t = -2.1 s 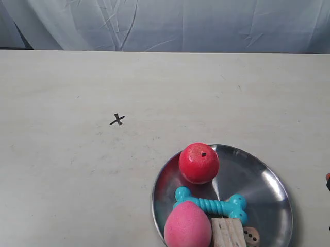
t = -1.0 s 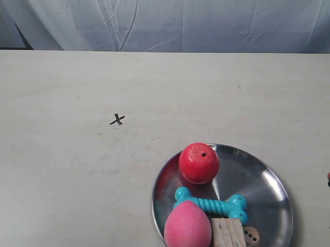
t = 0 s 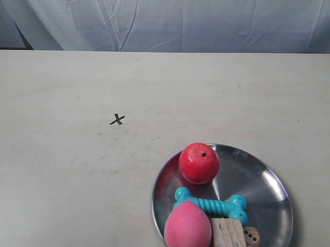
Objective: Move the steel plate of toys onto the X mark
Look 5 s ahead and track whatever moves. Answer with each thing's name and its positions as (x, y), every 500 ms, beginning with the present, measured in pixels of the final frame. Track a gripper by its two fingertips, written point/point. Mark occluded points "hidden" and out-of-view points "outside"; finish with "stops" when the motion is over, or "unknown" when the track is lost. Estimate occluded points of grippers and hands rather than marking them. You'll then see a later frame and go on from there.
robot's left gripper: outside outside outside outside (91, 51)/(92, 51) (138, 164)/(138, 164) (140, 187)/(140, 187) (139, 185)/(139, 184) (140, 179)/(140, 179) (146, 157)/(146, 157) (140, 171)/(149, 162)
robot's right gripper: outside outside outside (306, 143)/(306, 143) (321, 171)/(321, 171) (287, 196)/(288, 196) (297, 196)/(299, 196) (283, 203)/(302, 212) (276, 200)/(294, 211) stops

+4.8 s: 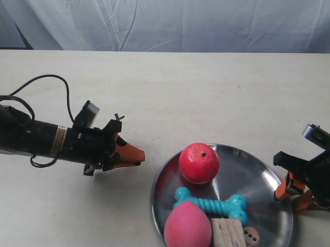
round steel plate of toys: (222, 204) (222, 204) (223, 205) (221, 207) (217, 207) (207, 190) (181, 164) (147, 137) (119, 111) (116, 115) (114, 119)
robot's left gripper: (145, 160)/(147, 158) (155, 178)/(165, 171) (161, 189)/(173, 184) (165, 190)/(166, 189) (162, 190)/(164, 189) (153, 181)/(155, 180) (134, 151)/(135, 151) (104, 126)/(106, 125) (83, 92)/(84, 91) (71, 95)/(73, 94) (77, 114)/(79, 113)
robot's right gripper: (275, 197)/(293, 208) (273, 200)/(291, 212) (273, 202)/(292, 213) (270, 215)/(289, 222) (277, 219)/(281, 220) (266, 194)/(269, 195) (233, 160)/(235, 160) (198, 135)/(199, 135) (168, 117)/(170, 118) (156, 120)/(158, 120) (160, 125)/(162, 126)

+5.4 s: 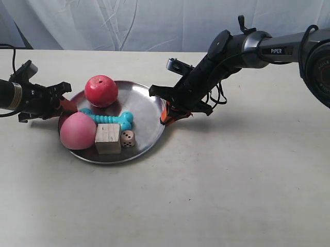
robot's left gripper: (75, 113)/(80, 110) (75, 113)/(86, 105) (73, 112)/(84, 104) (55, 110)/(67, 101) (60, 77)/(60, 77) (23, 19)/(23, 18) outside stops
robot's right gripper: (160, 123)/(162, 123) (154, 120)/(161, 122) (148, 119)/(165, 124) (157, 119)/(174, 124) (190, 112)/(194, 112) (219, 72)/(219, 72) (259, 12)/(259, 12) (324, 58)/(325, 58) outside outside outside

